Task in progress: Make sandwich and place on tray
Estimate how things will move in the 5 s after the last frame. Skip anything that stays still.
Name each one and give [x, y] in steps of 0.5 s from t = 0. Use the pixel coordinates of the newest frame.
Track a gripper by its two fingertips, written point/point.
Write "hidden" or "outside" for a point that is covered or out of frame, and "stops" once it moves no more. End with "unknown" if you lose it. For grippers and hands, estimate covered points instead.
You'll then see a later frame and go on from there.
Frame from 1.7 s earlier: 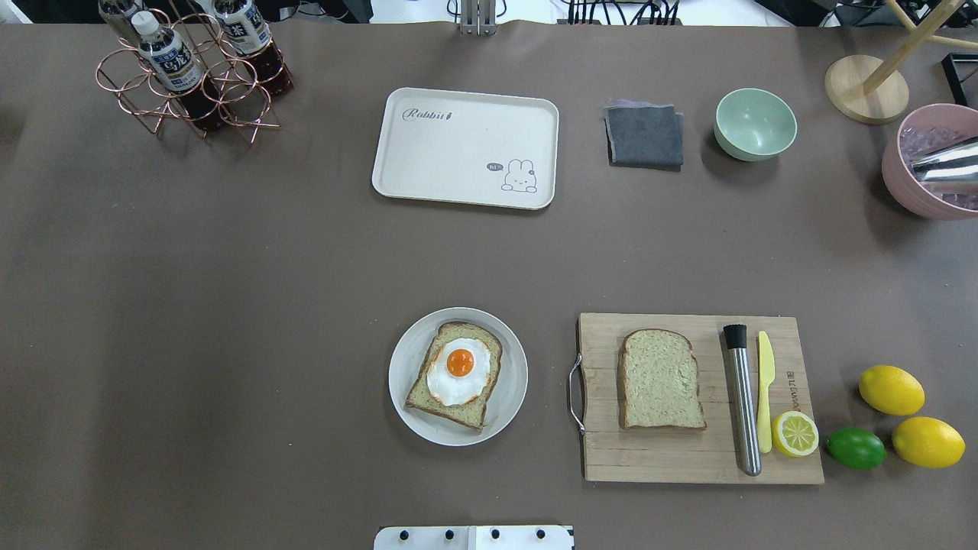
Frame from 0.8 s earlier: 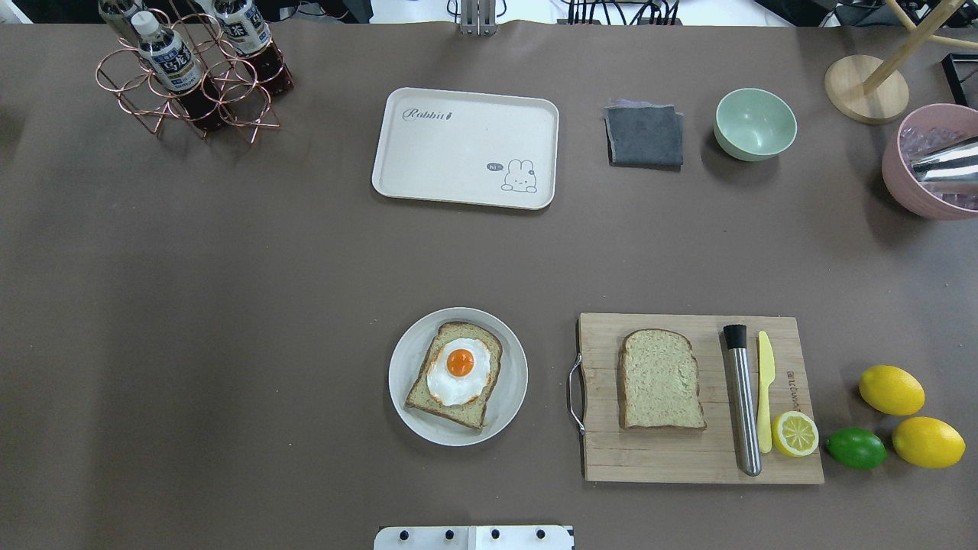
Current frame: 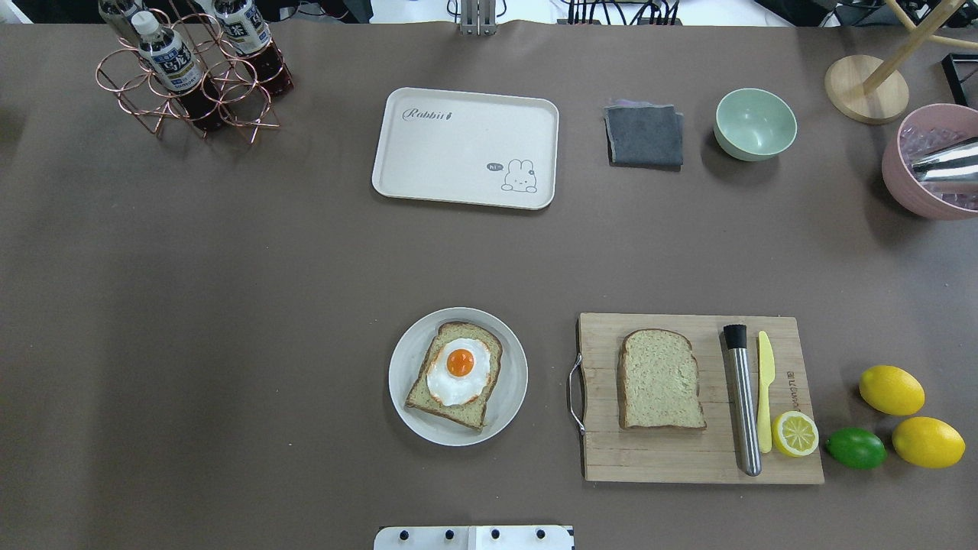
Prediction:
robot's left gripper: outside outside outside outside outside outside outside outside/[26, 123] [93, 163]/[141, 159] [180, 193]/[234, 192] [227, 195]/[285, 197]
robot's right gripper: outside outside outside outside outside outside outside [923, 185]/outside [804, 195]/[862, 202] [730, 220]/[786, 233] [672, 262]/[728, 275]

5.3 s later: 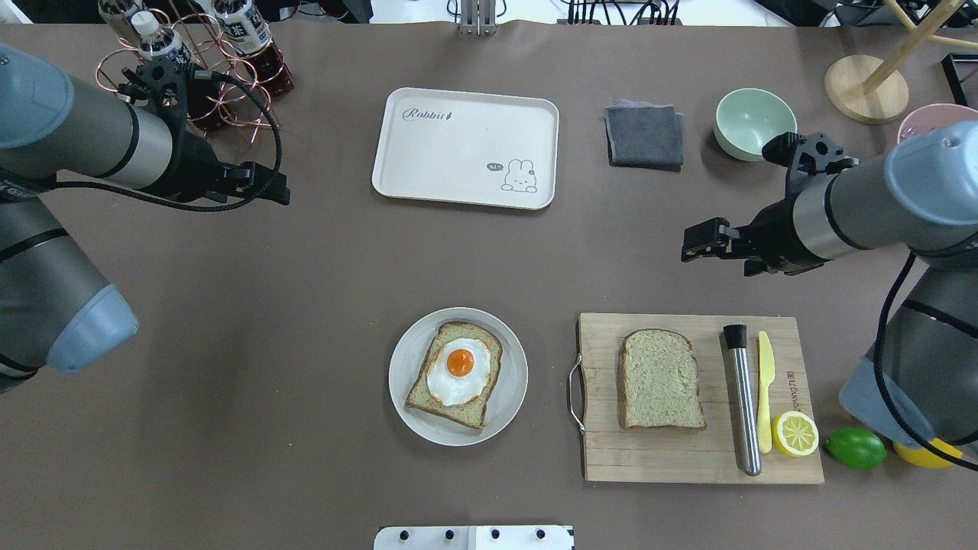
plain bread slice: [662, 380] [662, 380] [662, 380] [662, 380] [662, 380] [662, 381] [662, 383] [661, 369] [650, 351] [587, 339] [490, 367]
robot's right gripper: [655, 288]/[710, 303] [660, 318]/[711, 331] [662, 333]/[707, 343] [665, 342]/[701, 349] [664, 345]/[697, 351] [661, 348]/[694, 354] [664, 354]/[681, 357] [668, 346]/[672, 346] [661, 320]/[665, 321] [592, 310]/[596, 312] [508, 337]/[513, 339]

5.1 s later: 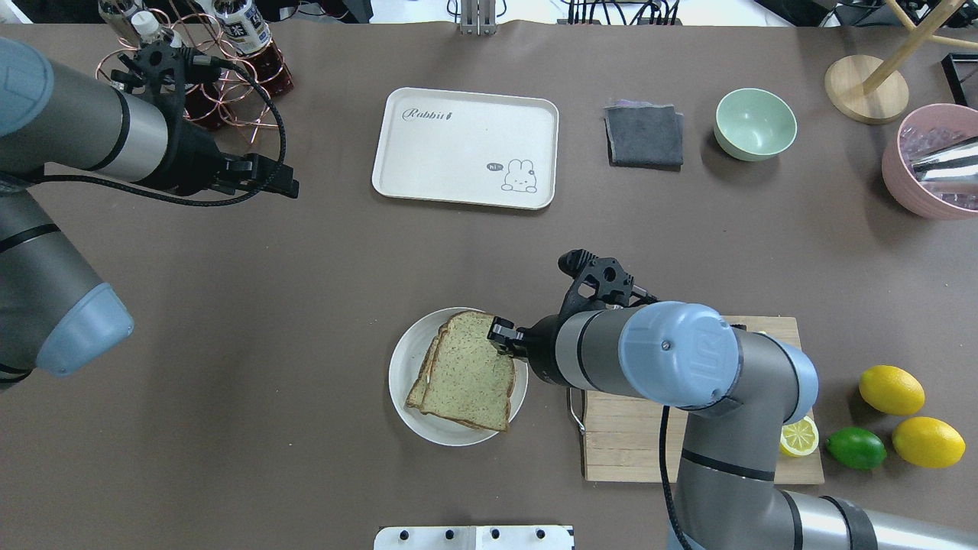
robot's left gripper: [234, 186]/[293, 190] [235, 186]/[293, 190] [235, 186]/[293, 190] [234, 186]/[293, 190] [235, 187]/[293, 190] [235, 188]/[294, 191] [236, 188]/[294, 192] [243, 197]/[302, 199] [280, 239]/[338, 236] [304, 269]/[362, 267] [309, 281]/[367, 279]
robot's right gripper: [497, 344]/[502, 346] [479, 346]/[483, 348] [483, 342]/[488, 344] [483, 343]/[488, 345] [480, 343]/[484, 345] [483, 345]/[487, 347] [471, 334]/[498, 342] [492, 288]/[549, 308] [617, 246]/[674, 257] [797, 228]/[855, 228] [974, 222]/outside

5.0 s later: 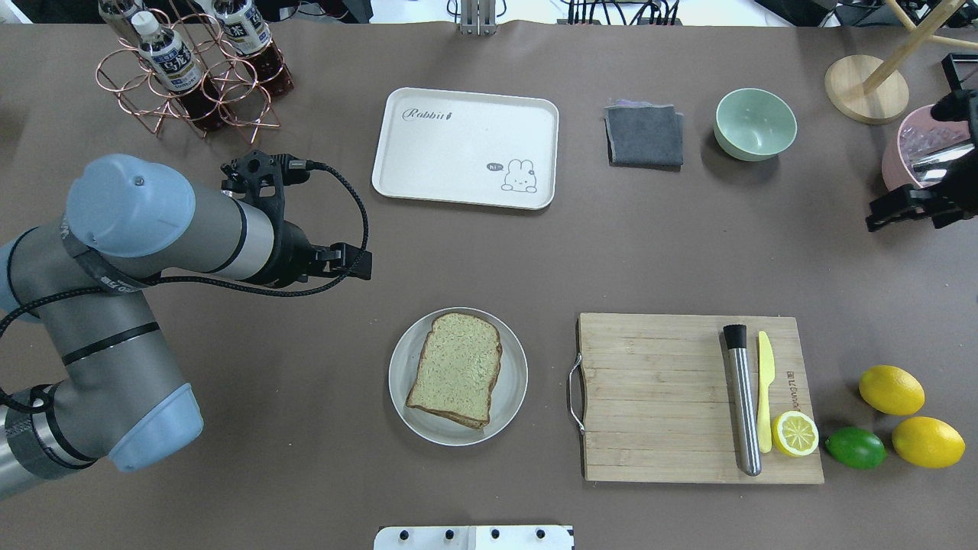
robot's left gripper: [309, 280]/[366, 279] [312, 291]/[369, 291] [324, 317]/[378, 320] [343, 326]/[385, 329] [367, 346]/[396, 349] [374, 360]/[402, 363] [379, 364]/[399, 366] [382, 364]/[397, 366] [383, 365]/[397, 367] [387, 368]/[395, 369] [391, 366]/[393, 366]
robot's right gripper: [958, 223]/outside outside outside stops

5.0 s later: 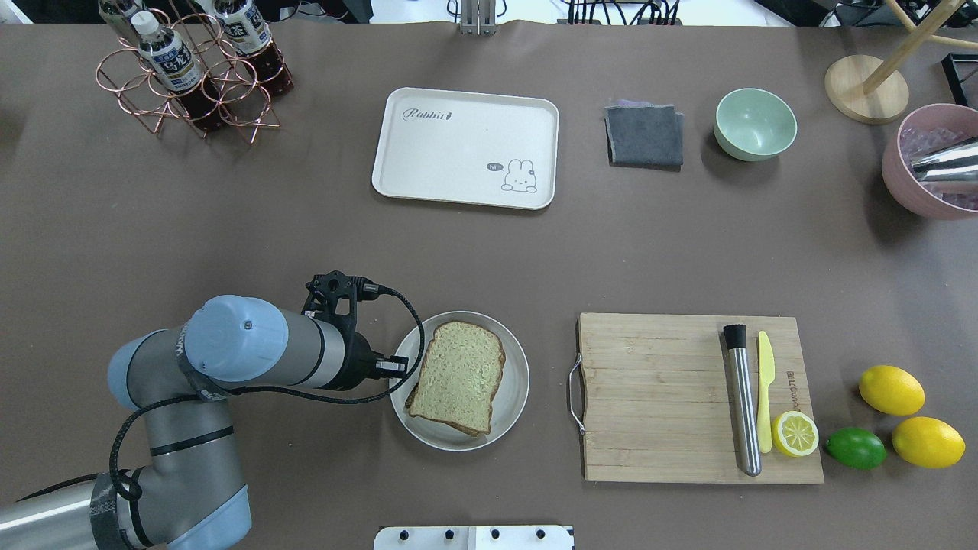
plain bread slice: [457, 377] [458, 325] [460, 253] [459, 197] [468, 151] [475, 126] stops
round white plate: [460, 380] [459, 331] [457, 261] [456, 207] [464, 159] [471, 134] stops
bread slice with fried egg: [455, 382] [454, 332] [453, 263] [452, 208] [462, 162] [469, 137] stops
robot's left gripper: [391, 367]/[392, 367] [392, 337]/[393, 337] [386, 258]/[387, 258] [389, 183]/[390, 183] [405, 145]/[406, 145] [406, 135]/[407, 135] [408, 132]/[409, 132] [393, 130]/[427, 123] [337, 149]/[386, 138] [229, 209]/[280, 200] [41, 215]/[96, 224]

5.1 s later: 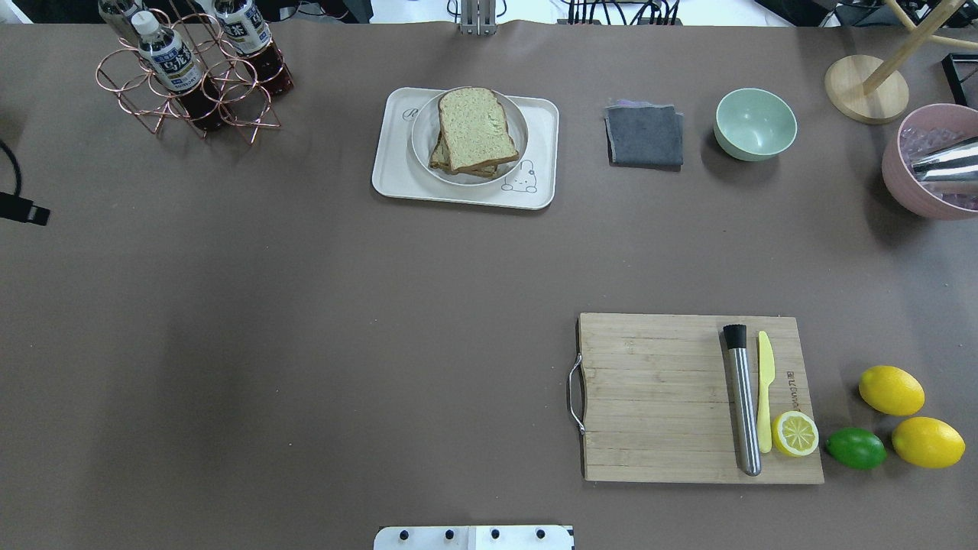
robot's left gripper: outside/[49, 219] outside outside outside stops

